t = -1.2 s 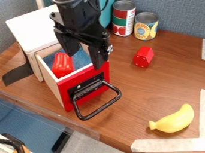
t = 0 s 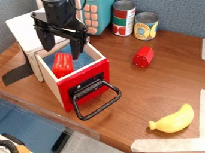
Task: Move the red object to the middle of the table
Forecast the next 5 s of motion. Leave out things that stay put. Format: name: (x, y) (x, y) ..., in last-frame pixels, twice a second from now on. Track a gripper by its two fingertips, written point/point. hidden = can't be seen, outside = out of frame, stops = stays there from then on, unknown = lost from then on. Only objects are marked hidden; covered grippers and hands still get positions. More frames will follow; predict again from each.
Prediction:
red toy bell pepper: (62, 66) (62, 66) (62, 66) (62, 66) (62, 66) (62, 66) (62, 64) (62, 60) (79, 61) (100, 64) (121, 67)
black robot gripper: (48, 51)/(76, 59) (45, 52)/(73, 59) (43, 54)/(70, 58) (45, 56)/(72, 61) (48, 60)/(74, 64) (51, 66)/(75, 69) (52, 64)/(74, 67) (51, 56)/(76, 60) (68, 57)/(93, 62) (89, 60)/(115, 66) (111, 62)/(136, 68)

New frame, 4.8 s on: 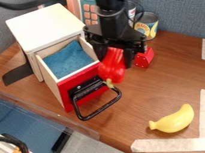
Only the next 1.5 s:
red toy bell pepper: (112, 66) (133, 69) (145, 76) (147, 80)
black robot gripper: (102, 62)/(128, 68) (123, 64)/(147, 71) (136, 73)/(157, 79) (138, 76)/(159, 82)

